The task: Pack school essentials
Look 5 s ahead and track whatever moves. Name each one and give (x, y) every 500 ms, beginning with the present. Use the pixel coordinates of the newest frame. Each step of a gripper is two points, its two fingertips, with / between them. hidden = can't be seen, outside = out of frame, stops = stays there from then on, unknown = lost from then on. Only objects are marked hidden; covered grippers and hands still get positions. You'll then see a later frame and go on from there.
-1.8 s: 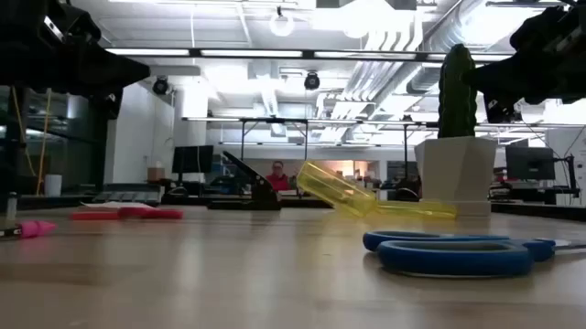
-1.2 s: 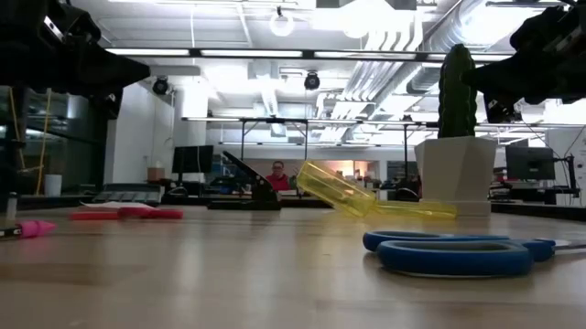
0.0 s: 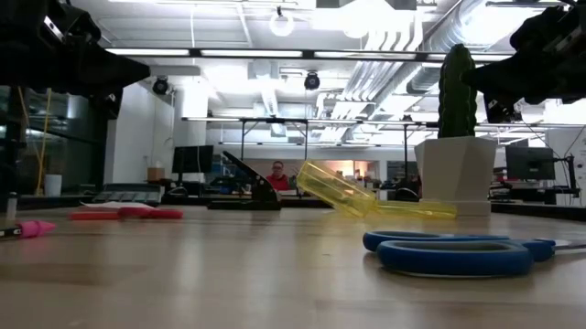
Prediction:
robot's left gripper: (149, 72)/(149, 72) (149, 72)/(149, 72) (149, 72)/(149, 72) (149, 72)/(149, 72) (148, 54)/(148, 54) outside outside outside outside stops
robot's right gripper: (460, 83)/(460, 83) (460, 83)/(460, 83) (460, 75)/(460, 75) outside outside outside outside outside/(417, 14) (412, 105)/(405, 132) (404, 217)/(394, 220) (420, 245)/(411, 238)

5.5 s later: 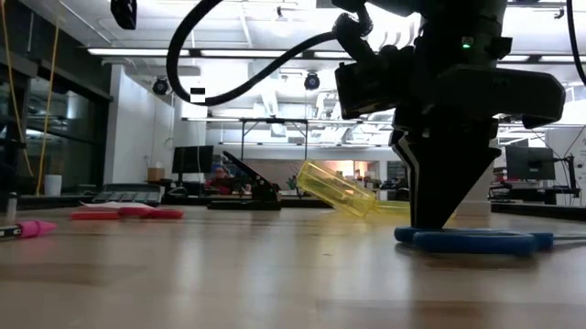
blue-handled scissors: (485, 240) (502, 171) (402, 88) (335, 33) (326, 46) (327, 126) (341, 175) (340, 184) (337, 195) (333, 207) (333, 208)
robot's right gripper: (424, 239)/(423, 239) (450, 174)/(450, 174) (353, 53)/(353, 54) outside outside (329, 124)/(329, 124) (331, 177)/(331, 177) (332, 181)/(335, 184) (327, 172)/(338, 180) (310, 76)/(319, 93) outside

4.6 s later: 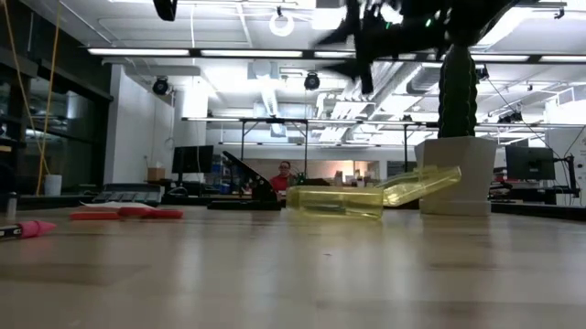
red-handled scissors: (139, 211) (139, 211) (139, 211) (139, 211) (139, 211) (141, 211) (140, 211) (139, 210) (139, 210) (138, 211) (166, 145)
robot's left gripper: outside outside outside (205, 33)/(204, 29) (182, 149)/(166, 150) (185, 202)/(166, 205) (186, 209)/(169, 212) (189, 196)/(173, 199) (187, 200)/(170, 202) (178, 217)/(160, 219) (167, 220)/(165, 220)
robot's right gripper: (309, 44)/(314, 63) outside outside outside outside outside stops

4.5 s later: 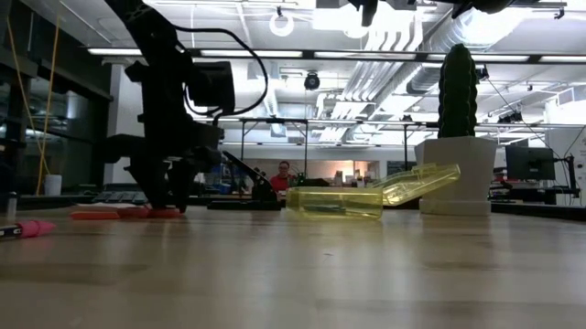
red-handled scissors: (138, 211) (166, 145) (194, 79) (218, 23) (226, 10) (230, 8) (243, 17) (259, 20) (276, 23) (285, 22) (300, 22)
robot's left gripper: (178, 217)/(160, 219) (167, 220)/(165, 220) (213, 142)/(212, 142) outside outside outside (243, 6)/(243, 6) (258, 20)/(258, 20) (275, 14)/(276, 14) (274, 13)/(274, 13) (292, 9)/(292, 9)
robot's right gripper: outside outside outside outside outside outside outside/(315, 2) (308, 9)/(317, 24) (299, 24)/(311, 33) (292, 21)/(306, 33) (290, 24)/(303, 36)

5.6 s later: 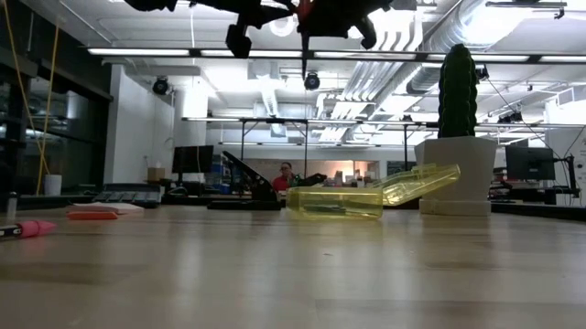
red-handled scissors: (305, 20) (341, 27) (349, 68) (343, 113) (335, 150) (329, 182) (325, 199) (324, 205) stops
robot's left gripper: (293, 10)/(294, 6) outside outside outside outside outside outside outside outside outside outside
robot's right gripper: (300, 30)/(302, 31) (344, 25)/(345, 25) (349, 74)/(349, 74) (328, 145)/(328, 146) (318, 174)/(319, 174) (319, 185)/(323, 190) (305, 165)/(315, 181) (300, 109)/(307, 129) outside stops

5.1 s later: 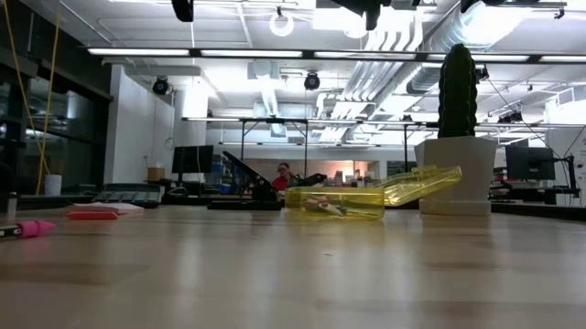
black pencil with pink eraser cap: (15, 231) (15, 231) (15, 231) (15, 231) (15, 231) (15, 231) (19, 230) (58, 194) (167, 57) (250, 7) (276, 11)
robot's left gripper: outside outside (187, 23)/outside (18, 123)/(15, 102) (4, 189)/(32, 192) outside outside (67, 195)/(67, 195) (222, 27)/(222, 27) outside outside
robot's right gripper: outside outside outside outside outside outside outside/(321, 3) outside/(321, 3) outside outside outside/(314, 6)

